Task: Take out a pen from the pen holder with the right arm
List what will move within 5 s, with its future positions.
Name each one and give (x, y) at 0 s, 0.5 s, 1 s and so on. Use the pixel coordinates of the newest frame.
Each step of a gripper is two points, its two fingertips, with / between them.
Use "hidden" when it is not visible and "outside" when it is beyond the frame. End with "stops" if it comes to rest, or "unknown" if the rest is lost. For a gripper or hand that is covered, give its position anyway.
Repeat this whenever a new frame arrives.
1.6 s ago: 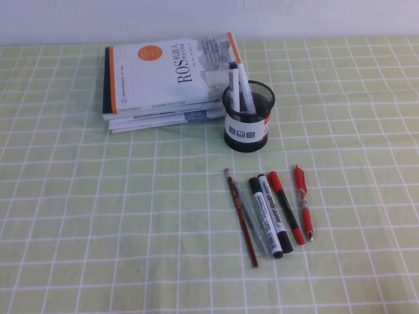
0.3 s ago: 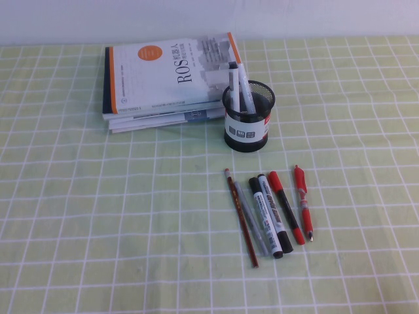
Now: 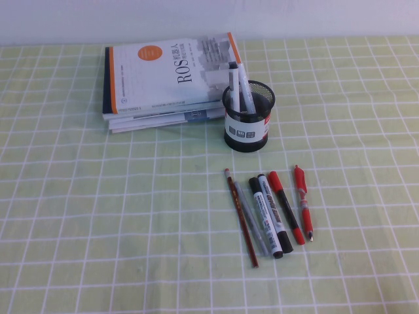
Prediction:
black robot gripper: outside outside outside outside outside (295, 176)/(300, 150) (249, 154)/(257, 120) (216, 133)/(224, 95) (209, 117)/(218, 83) (209, 106)/(218, 77) (208, 106)/(217, 79)

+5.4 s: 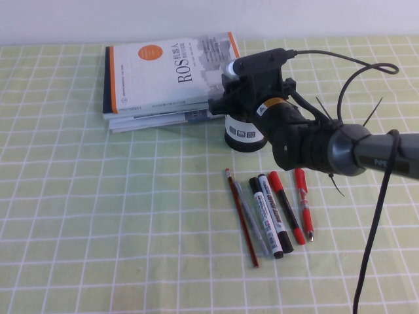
white marker with black cap: hidden hidden (238, 81) (244, 62) (258, 137) (242, 178) (225, 220) (232, 219) (233, 222) (227, 224) (227, 224)
black robot gripper: (224, 93)/(229, 80) (226, 91)/(232, 82) (228, 62)/(237, 55) (233, 38)/(242, 32) (238, 106)/(247, 101) (224, 150)/(234, 145) (210, 194)/(221, 190) (219, 194)/(229, 191) (220, 198)/(230, 194) (215, 196)/(234, 192) (286, 224)/(295, 209)

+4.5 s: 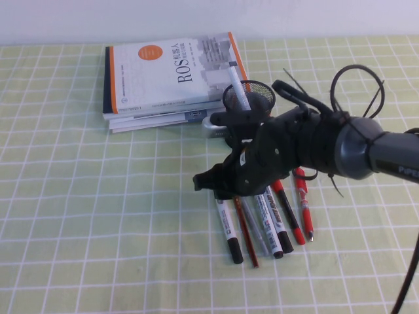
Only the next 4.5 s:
black robot gripper: (215, 196)/(234, 192) (286, 224)/(295, 209) (357, 252)/(357, 226) (399, 253)/(398, 239) outside outside outside outside outside outside

